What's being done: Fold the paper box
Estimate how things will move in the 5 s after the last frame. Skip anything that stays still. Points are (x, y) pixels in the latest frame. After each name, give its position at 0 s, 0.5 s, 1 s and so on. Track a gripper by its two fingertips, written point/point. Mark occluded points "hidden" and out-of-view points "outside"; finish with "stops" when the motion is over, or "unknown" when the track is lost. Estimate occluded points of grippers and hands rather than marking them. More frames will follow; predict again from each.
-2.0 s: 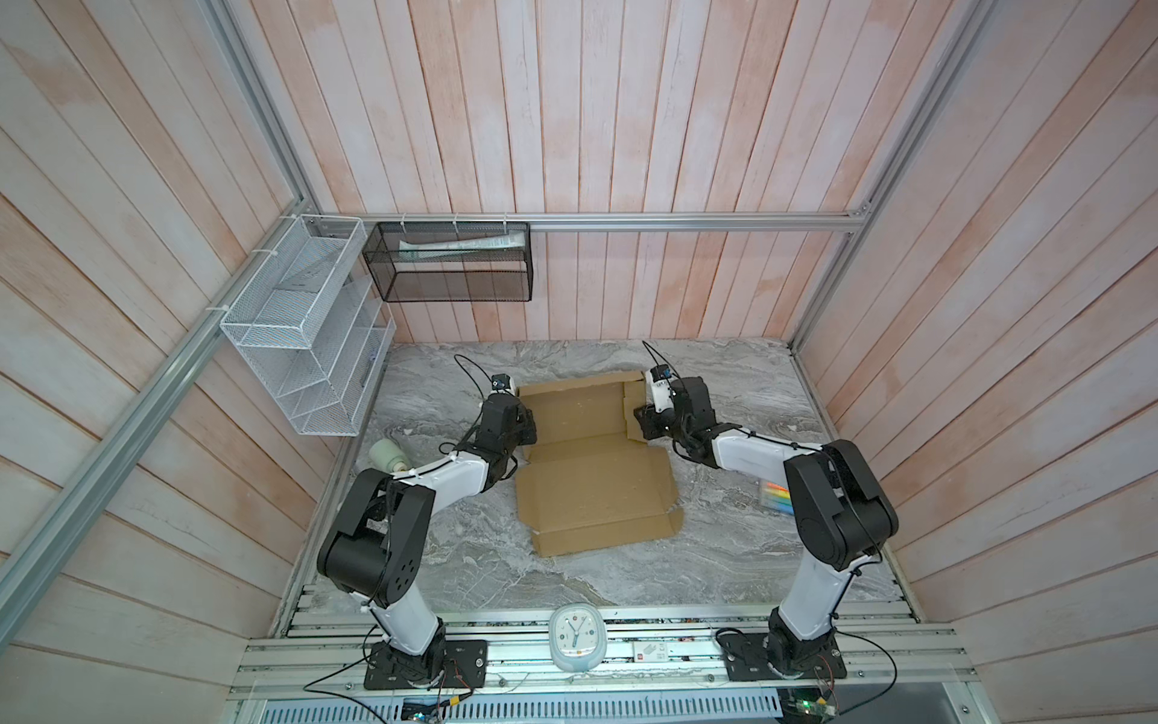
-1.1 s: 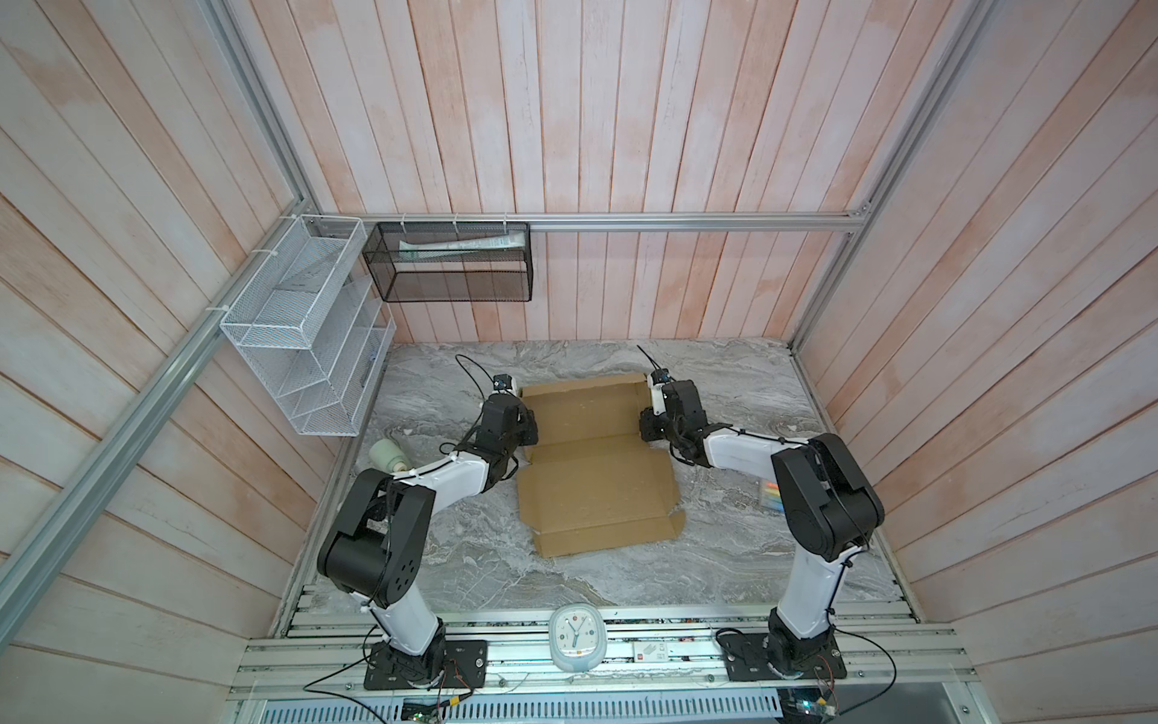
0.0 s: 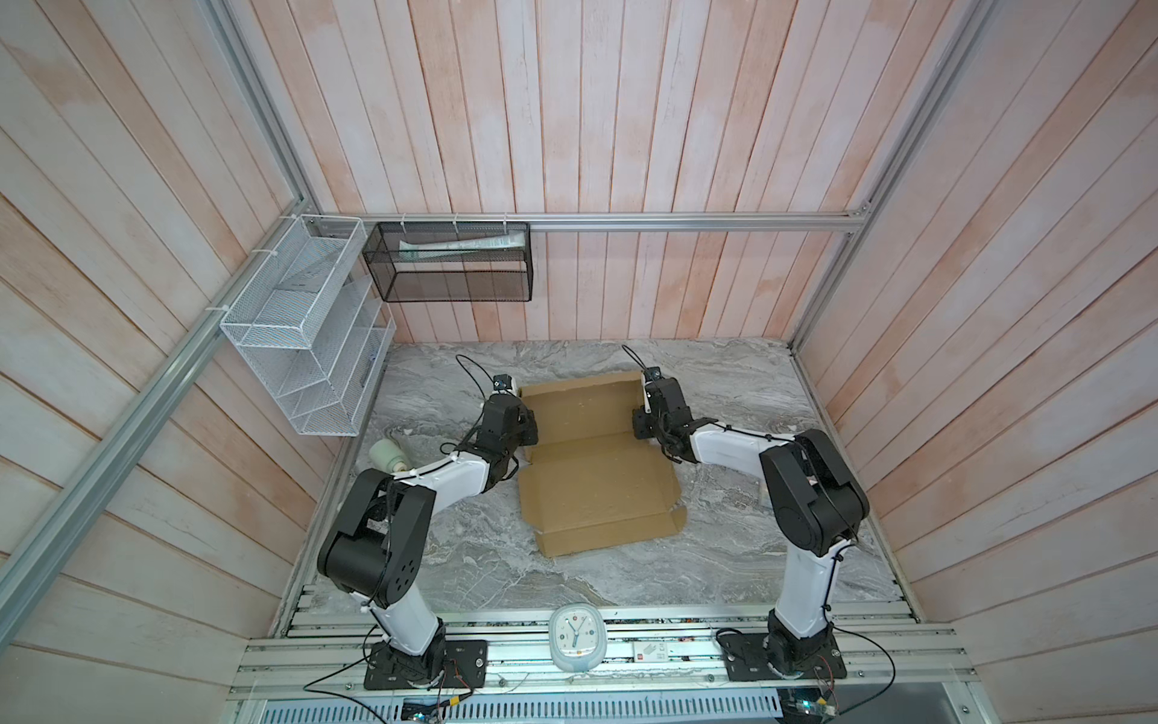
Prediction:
right gripper: (635, 418)/(640, 429) (633, 418)/(639, 429) (634, 416)/(640, 427) (637, 413)/(642, 424) (638, 408)/(644, 419) (637, 398)/(642, 409) stops

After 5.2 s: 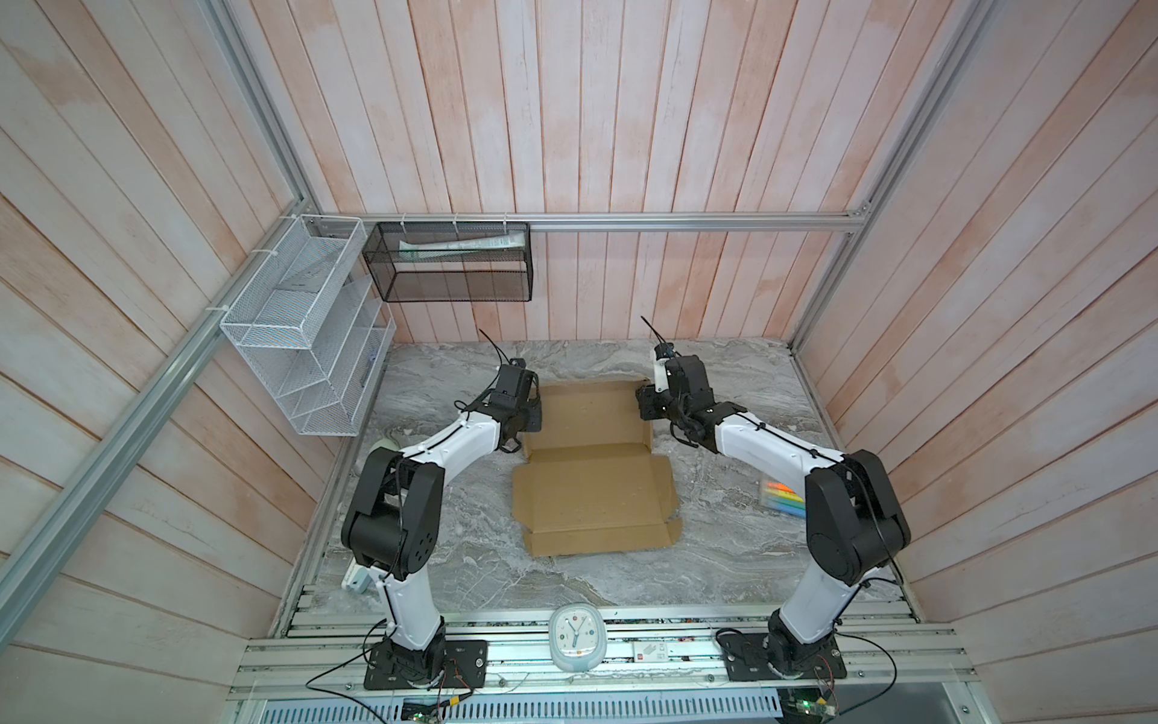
brown cardboard box: (593, 471) (593, 476) (591, 480) (589, 479) (588, 476) (589, 473) (592, 457) (593, 439) stops
left gripper: (530, 427)/(537, 427) (530, 428)/(537, 428) (530, 428)/(537, 428) (530, 427)/(537, 427) (530, 426)/(537, 426) (530, 427)/(537, 427) (528, 434)/(535, 434) (526, 432)/(533, 432) (523, 419)/(532, 419) (519, 400)/(528, 396) (503, 404)/(510, 391)
right gripper: (637, 391)/(642, 404) (640, 388)/(646, 400) (639, 394)/(644, 407) (629, 402)/(635, 414) (608, 412)/(615, 424) (602, 417)/(609, 428) (601, 421)/(608, 432) (601, 424)/(608, 434) (601, 424)/(608, 434) (599, 422)/(606, 433) (608, 404)/(615, 416)

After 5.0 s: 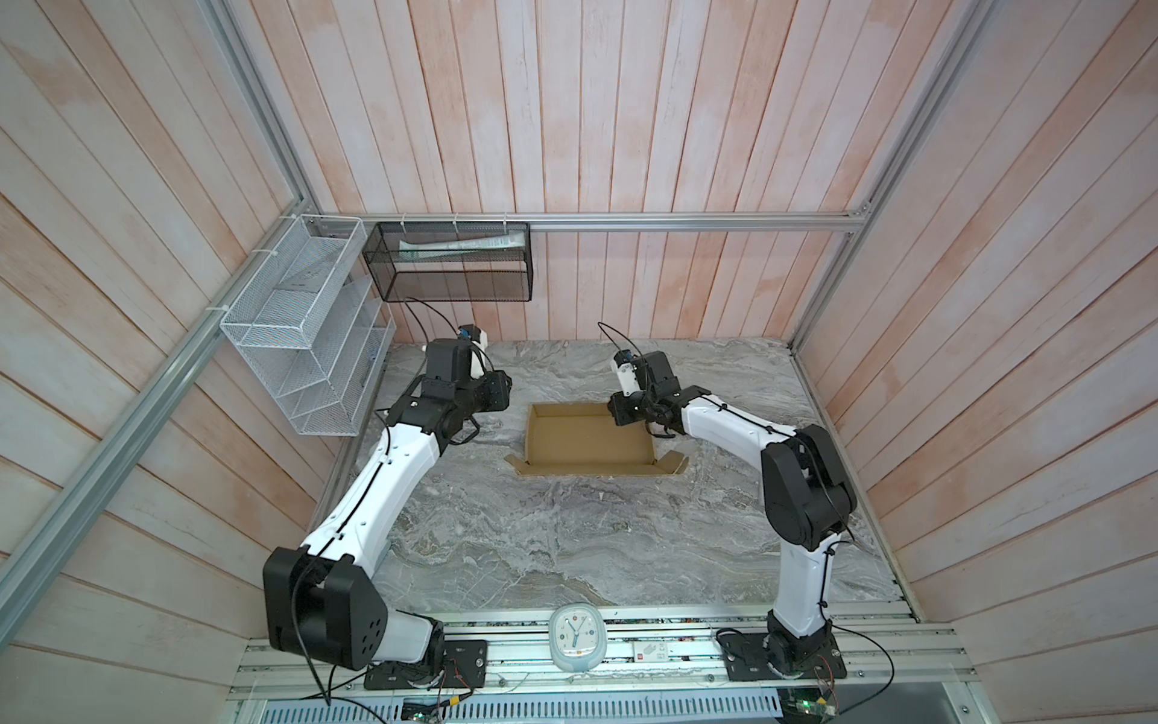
left gripper: (503, 404)/(510, 391) (494, 438)/(499, 416) (498, 477)/(505, 453) (510, 520)/(517, 498) (536, 540)/(539, 519) (550, 523)/(552, 502) (552, 505)/(550, 485) (548, 488)/(546, 471) (547, 472)/(545, 455) (548, 453)/(546, 434) (561, 438)/(561, 420)
right gripper: (608, 404)/(615, 416) (628, 393)/(635, 407) (638, 392)/(645, 408) (640, 398)/(647, 413) (645, 401)/(652, 415) (648, 413)/(655, 427) (648, 423)/(655, 435) (648, 431)/(655, 442) (644, 441)/(652, 451) (637, 451)/(646, 460) (622, 458)/(631, 465)

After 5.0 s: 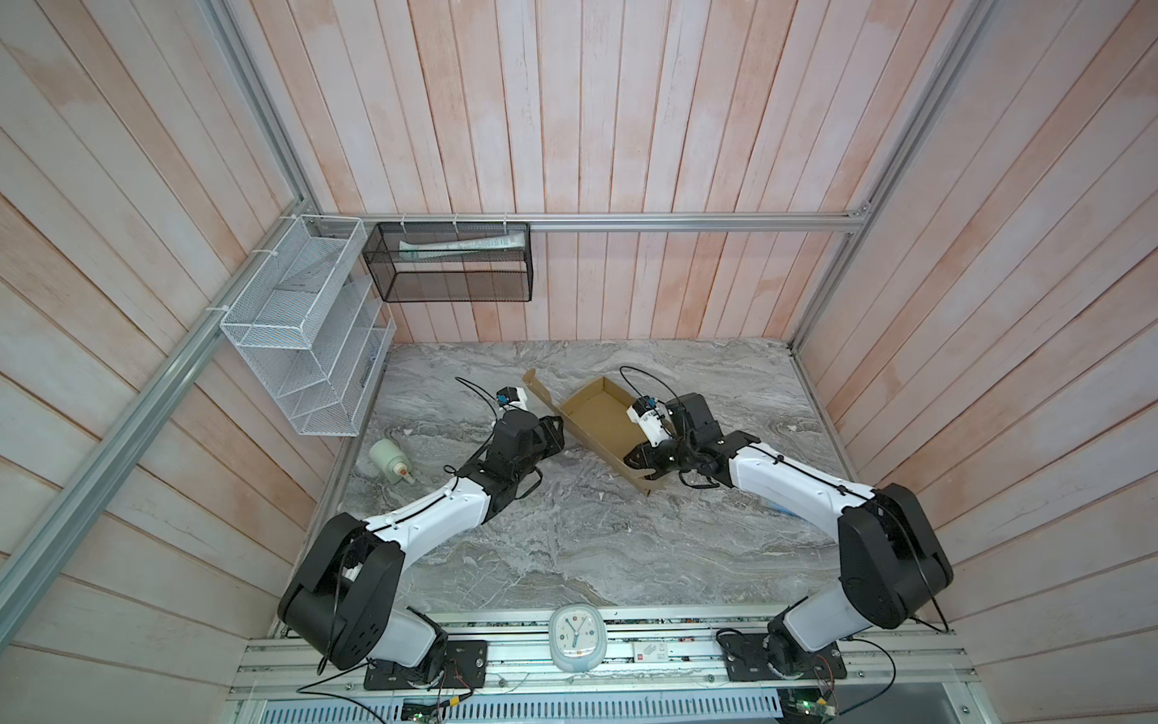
brown cardboard box: (610, 429) (622, 431) (625, 435) (629, 439) (631, 442) (626, 437) (617, 431) stops
left gripper: (561, 438)/(561, 420) (575, 422)/(575, 405) (581, 406)/(584, 389) (588, 390)/(595, 374) (592, 385)/(602, 370) (570, 391)/(580, 376) (536, 403)/(545, 386) (516, 425)/(524, 405) (526, 453)/(535, 435) (549, 466)/(557, 448) (558, 457)/(565, 441)
right gripper: (622, 458)/(631, 465) (613, 458)/(624, 467) (601, 455)/(612, 465) (589, 452)/(600, 463) (584, 451)/(595, 462) (594, 448)/(605, 460) (609, 445)/(620, 458) (617, 442)/(628, 456) stops

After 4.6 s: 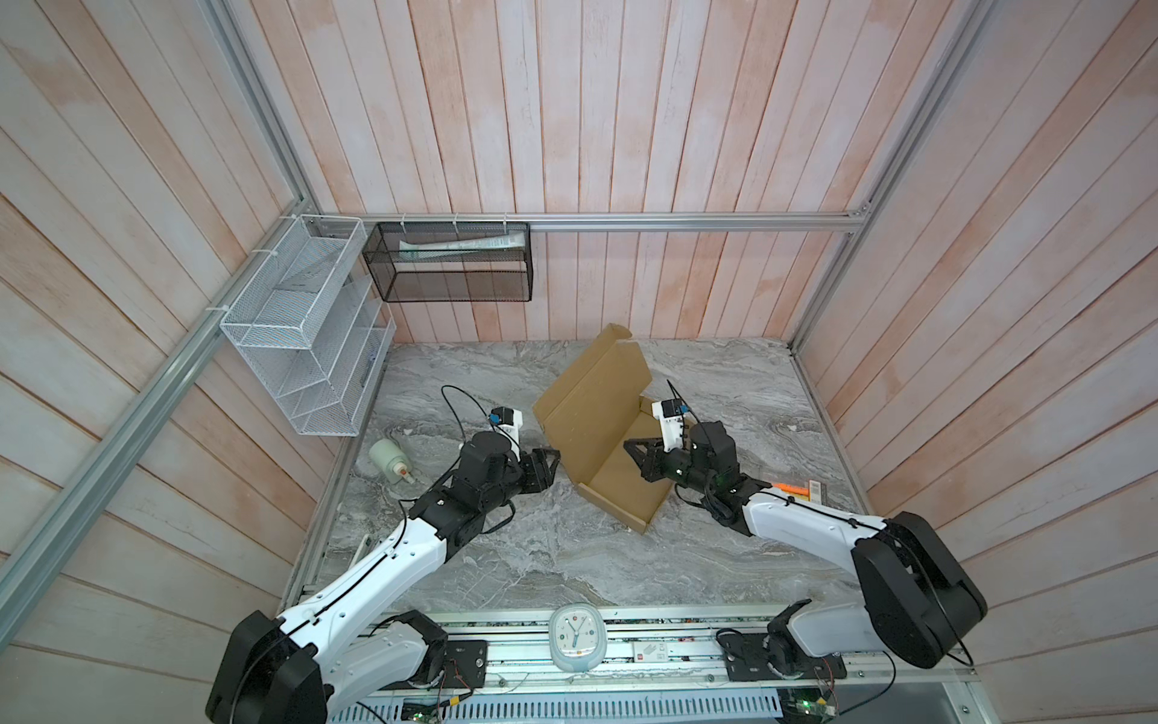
brown cardboard box: (615, 429) (615, 429) (614, 428) (610, 424) (610, 415) (616, 413) (617, 418) (621, 420) (628, 424) (640, 434) (642, 436)
left gripper: (554, 469)/(561, 451) (559, 454)/(566, 438) (554, 450)/(559, 435) (547, 445)/(550, 428) (540, 432)/(548, 415) (542, 423)/(553, 409) (545, 425)/(555, 414) (548, 425)/(561, 416) (555, 427)/(568, 420) (570, 438)/(581, 431) (572, 438)/(583, 431)
right gripper: (624, 442)/(635, 458) (624, 443)/(635, 458) (627, 440)/(638, 456) (642, 425)/(652, 442) (668, 397)/(677, 416) (678, 383)/(687, 401) (680, 378)/(689, 393) (684, 373)/(695, 369) (680, 367)/(693, 362) stops

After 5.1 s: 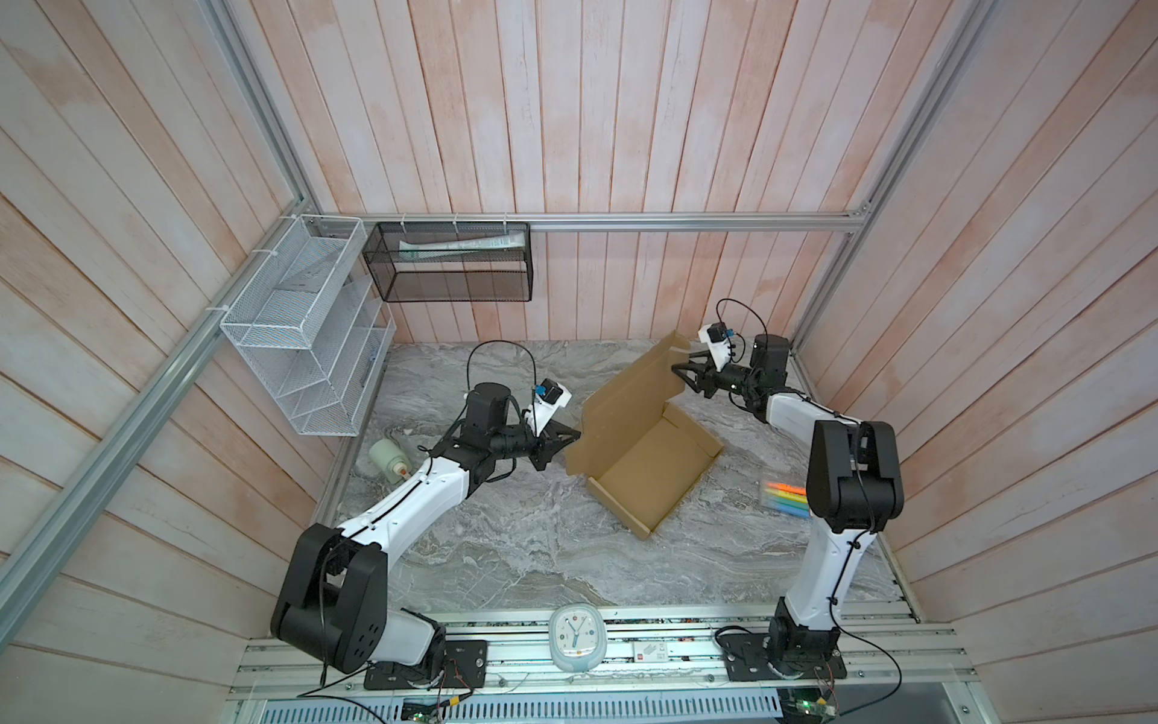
brown cardboard box: (642, 436) (642, 436) (640, 435) (636, 434) (621, 433) (608, 434) (600, 444) stops
left gripper: (572, 438)/(583, 431) (570, 438)/(581, 431) (567, 434)/(578, 426) (561, 429)/(572, 419) (545, 417)/(555, 405) (536, 409)/(542, 395) stops
right gripper: (671, 366)/(689, 355) (671, 367)/(689, 358) (672, 371)/(685, 369) (673, 376)/(681, 381) (670, 384)/(678, 392) (667, 394)/(673, 404) (663, 410)/(669, 421) stops

